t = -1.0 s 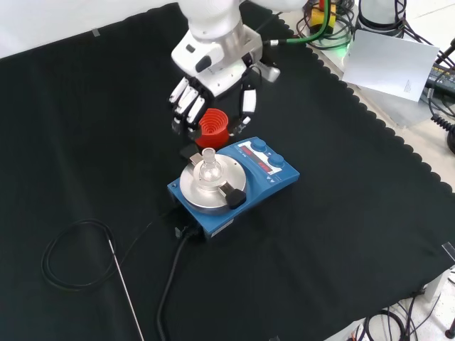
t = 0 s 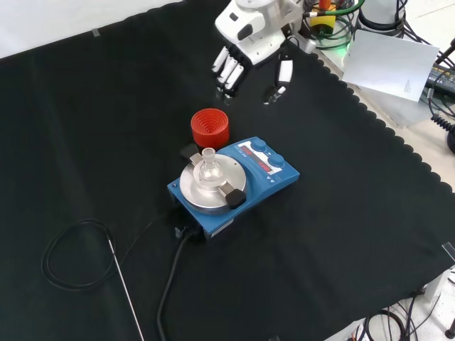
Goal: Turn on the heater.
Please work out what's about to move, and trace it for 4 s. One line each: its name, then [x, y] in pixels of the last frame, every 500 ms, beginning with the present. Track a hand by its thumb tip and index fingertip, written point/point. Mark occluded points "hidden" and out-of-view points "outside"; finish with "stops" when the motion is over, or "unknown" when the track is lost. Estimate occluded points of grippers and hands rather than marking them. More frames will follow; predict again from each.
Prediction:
white five-fingered robot hand: [267, 102]/[227, 102] [282, 99]/[242, 102] [289, 102]/[254, 112] [294, 111]/[260, 126] [300, 120]/[267, 140] [304, 127]/[271, 152] [303, 128]/[271, 154] [302, 130]/[270, 155] [301, 131]/[269, 157]

